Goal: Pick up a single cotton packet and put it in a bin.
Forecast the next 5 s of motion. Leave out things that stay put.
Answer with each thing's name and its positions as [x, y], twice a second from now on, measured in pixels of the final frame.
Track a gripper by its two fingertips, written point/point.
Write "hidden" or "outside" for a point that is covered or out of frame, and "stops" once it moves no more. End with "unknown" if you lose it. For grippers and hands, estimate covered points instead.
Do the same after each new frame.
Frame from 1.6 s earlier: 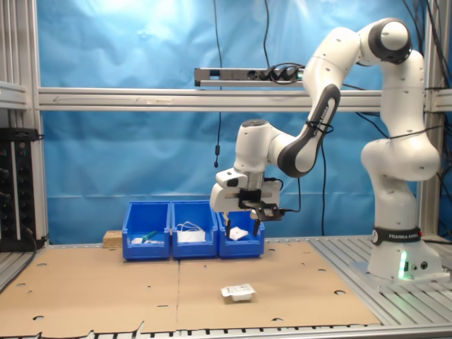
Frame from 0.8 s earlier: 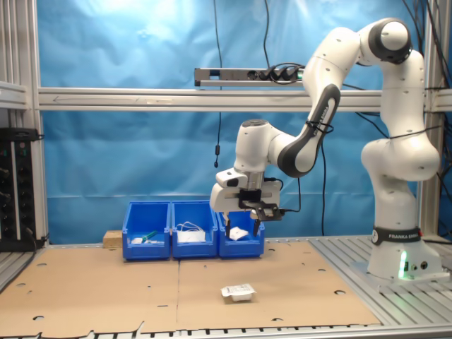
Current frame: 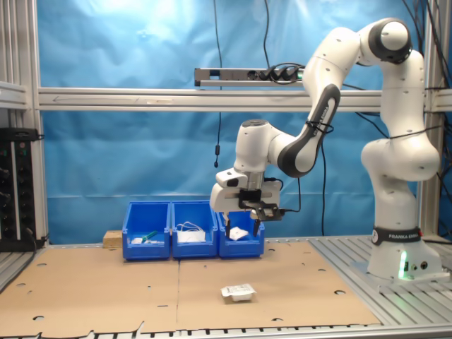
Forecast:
robot gripper: [228, 237]/[255, 236] [228, 237]/[255, 236] [228, 237]/[255, 236] [229, 241]/[257, 239] [228, 245]/[258, 244] [224, 256]/[255, 255] [225, 270]/[256, 269] [226, 282]/[257, 281] [225, 293]/[256, 290] [225, 296]/[256, 294] [225, 298]/[256, 295]

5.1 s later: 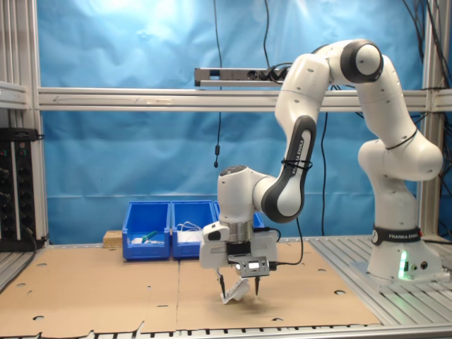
white cotton packet: [237, 290] [237, 290] [237, 290] [239, 290] [240, 290] [239, 289] [239, 289] [239, 289] [239, 289] [239, 286] [242, 269]
robot gripper: [225, 298]/[256, 295] [225, 298]/[256, 295] [225, 298]/[256, 295] [224, 298]/[256, 296] [226, 298]/[254, 296] [236, 298]/[244, 297] [237, 298]/[243, 297] [237, 298]/[243, 297] [237, 298]/[243, 297] [238, 295]/[243, 293] [240, 278]/[245, 277]

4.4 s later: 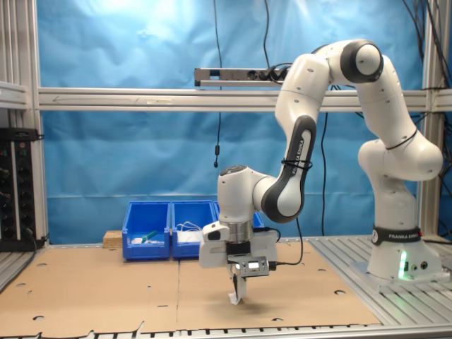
white cotton packet: [239, 289] [242, 273] [245, 256] [248, 240] [250, 226] [245, 214] [240, 208] [242, 205] stops
robot gripper: [237, 298]/[243, 297] [240, 281]/[245, 280] [242, 265]/[247, 264] [245, 248]/[249, 247] [247, 233]/[251, 233] [242, 221]/[247, 220] [238, 215]/[242, 214] [240, 212]/[244, 211] stops

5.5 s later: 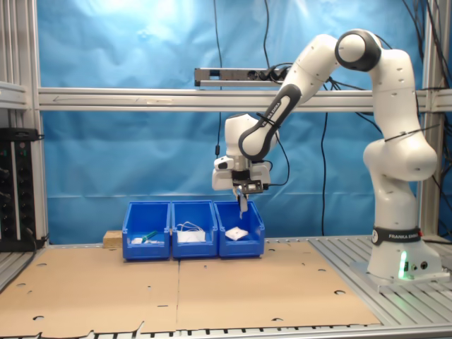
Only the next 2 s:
white cotton packet: [243, 205] [242, 217] [241, 229] [241, 238] [241, 238]
robot gripper: [241, 211]/[245, 210] [237, 211]/[249, 210] [234, 212]/[252, 210] stops

